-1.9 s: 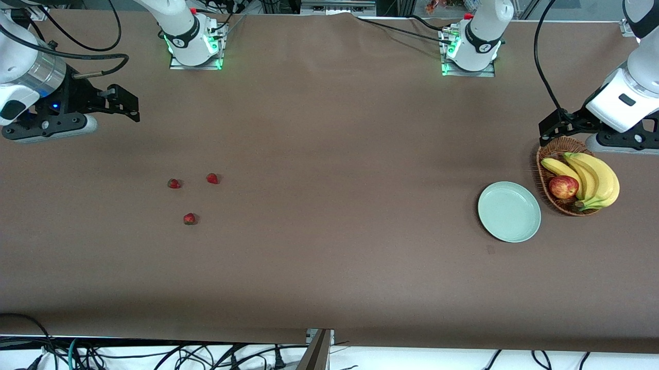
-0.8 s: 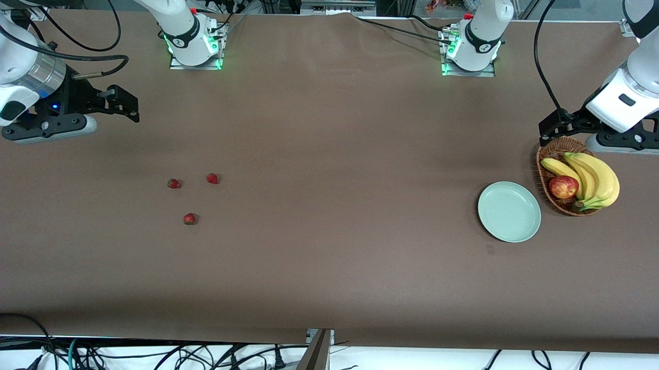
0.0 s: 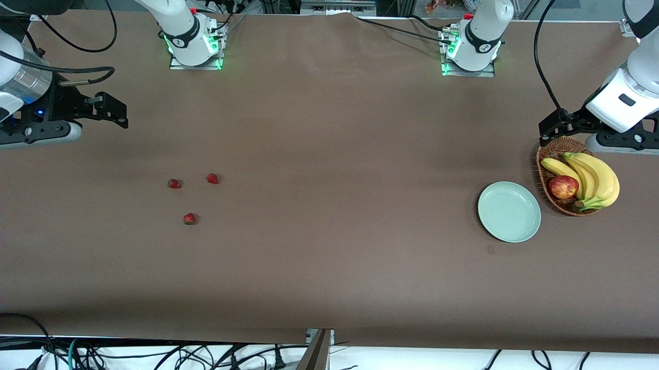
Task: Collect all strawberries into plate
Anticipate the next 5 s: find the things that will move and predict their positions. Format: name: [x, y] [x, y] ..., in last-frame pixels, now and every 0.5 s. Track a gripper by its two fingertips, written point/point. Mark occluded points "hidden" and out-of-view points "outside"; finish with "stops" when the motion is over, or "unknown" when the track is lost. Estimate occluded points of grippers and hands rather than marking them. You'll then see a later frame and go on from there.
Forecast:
robot's right gripper: [83, 130]/[125, 125] [85, 134]/[127, 130] [85, 135]/[127, 130] [85, 135]/[127, 130] [85, 135]/[127, 130] [85, 135]/[126, 130] [84, 135]/[126, 130] [81, 135]/[122, 131] [111, 161]/[148, 157] [156, 203]/[186, 199] [173, 216]/[200, 214]

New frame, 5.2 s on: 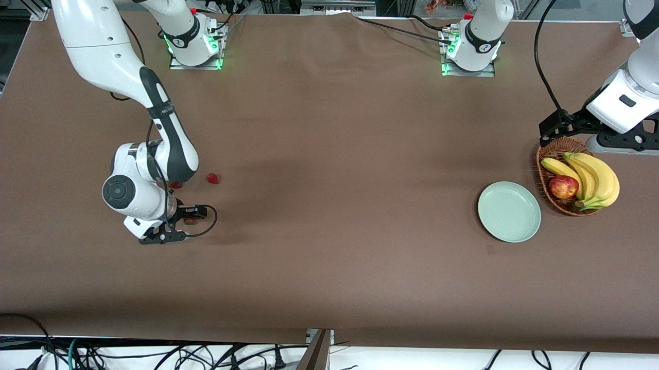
red strawberry: [189, 219] [191, 219] [223, 214] [255, 209] [323, 194] [373, 182] [381, 184] [395, 192] [401, 195] [401, 195] hidden
robot's left gripper: [543, 143]/[585, 145] [543, 143]/[585, 145] [543, 143]/[585, 145] [543, 143]/[585, 145] [543, 143]/[585, 146] [543, 143]/[585, 146] [543, 143]/[585, 145] [543, 143]/[585, 145] [492, 149]/[528, 155] [413, 178]/[442, 188] [391, 192]/[416, 202]
robot's right gripper: [174, 219]/[201, 216] [185, 218]/[197, 217] [203, 215]/[212, 215] [253, 206]/[262, 207] [323, 192]/[332, 195] [378, 178]/[385, 181] [378, 180]/[389, 186] [368, 186]/[384, 194] [311, 199]/[331, 204] [251, 198]/[273, 199] [206, 184]/[227, 181]

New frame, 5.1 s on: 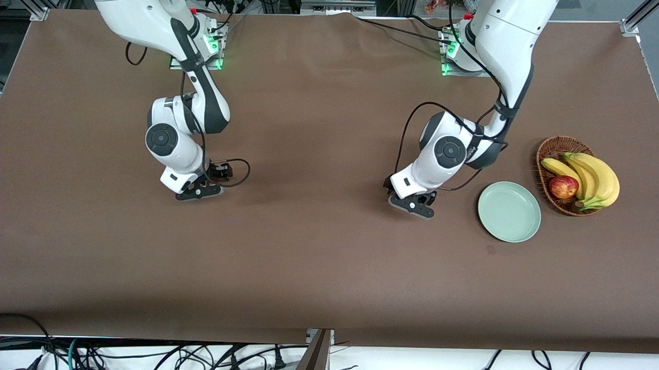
red strawberry: hidden hidden hidden [212, 179] [233, 184] [270, 193] [331, 192] [378, 184] [401, 188] hidden hidden
robot's left gripper: [390, 191]/[415, 201] [390, 187]/[409, 195] [398, 194]/[406, 198] [443, 190]/[451, 196] [509, 199]/[515, 207] [510, 207]/[517, 220] [523, 195]/[539, 220] [483, 182]/[505, 203] [469, 180]/[493, 200] [456, 181]/[479, 199] [416, 188]/[439, 205]
robot's right gripper: [204, 182]/[225, 179] [203, 175]/[223, 172] [201, 179]/[218, 176] [201, 179]/[214, 177] [206, 181]/[215, 180] [255, 192]/[264, 190] [330, 189]/[339, 190] [382, 180]/[389, 183] [379, 183]/[395, 190] [333, 197]/[355, 206] [270, 204]/[298, 211]

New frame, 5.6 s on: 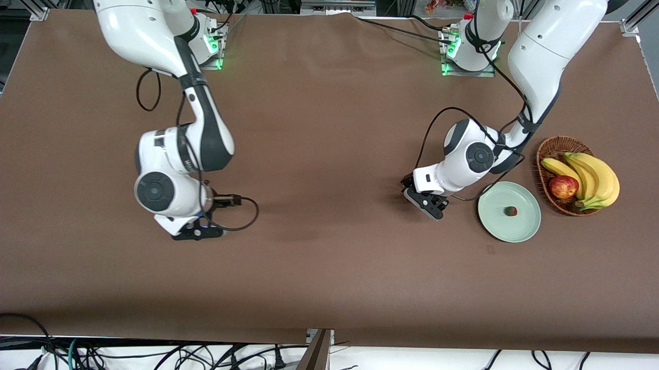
red strawberry: [511, 211] [511, 211] [511, 211] hidden hidden hidden hidden [528, 212] stops
red strawberry: hidden hidden [174, 184] [174, 184] [176, 184] [208, 189] [259, 198] [306, 204] [339, 202] [373, 200] [391, 198]
robot's left gripper: [404, 190]/[424, 207] [409, 198]/[416, 205] [425, 199]/[433, 205] [492, 198]/[500, 206] [495, 208]/[500, 218] [494, 204]/[507, 228] [517, 196]/[533, 222] [511, 191]/[532, 214] [459, 184]/[486, 202] [434, 177]/[462, 193] [430, 178]/[458, 193]
robot's right gripper: [204, 205]/[234, 203] [165, 196]/[192, 190] [164, 186]/[190, 180] [166, 186]/[185, 182] [170, 185]/[180, 183] [182, 194]/[191, 192] [243, 203]/[253, 201] [315, 205]/[325, 205] [360, 194]/[369, 195] [364, 191]/[383, 195] [337, 200]/[363, 204]

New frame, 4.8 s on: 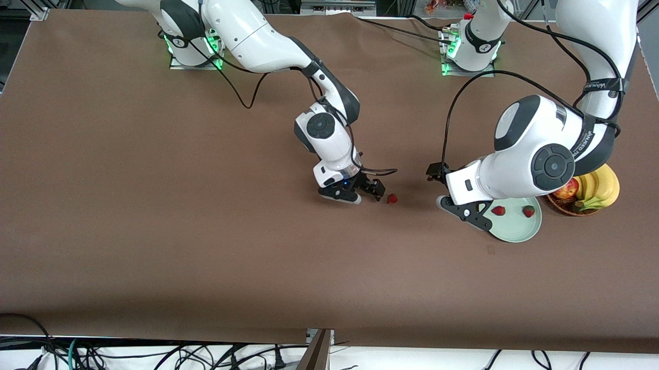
red strawberry: [391, 198] hidden hidden hidden hidden hidden hidden hidden [500, 199] stops
robot's left gripper: [431, 177]/[459, 193] [407, 186]/[435, 200] [385, 198]/[409, 212] [386, 194]/[406, 209] [391, 200]/[398, 205] [424, 193]/[433, 199] [495, 189]/[503, 196] [510, 197]/[515, 205] [501, 193]/[514, 212] [503, 184]/[523, 207] [533, 176]/[565, 193]
robot's right gripper: [353, 194]/[378, 199] [313, 207]/[341, 210] [263, 206]/[293, 205] [220, 189]/[252, 187] [175, 149]/[210, 146] [120, 110]/[160, 107] [100, 111]/[140, 108] [96, 112]/[136, 109] [88, 114]/[130, 111] [83, 117]/[125, 115] [73, 120]/[117, 119]

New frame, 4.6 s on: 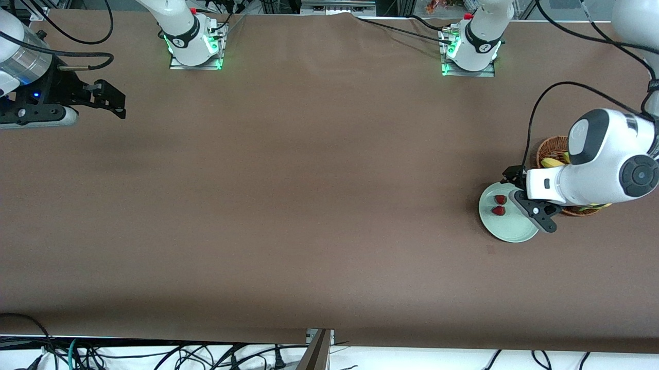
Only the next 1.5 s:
robot's left gripper: [504, 181]/[526, 203] [543, 175]/[578, 191] [563, 163]/[604, 179] [550, 153]/[593, 167]

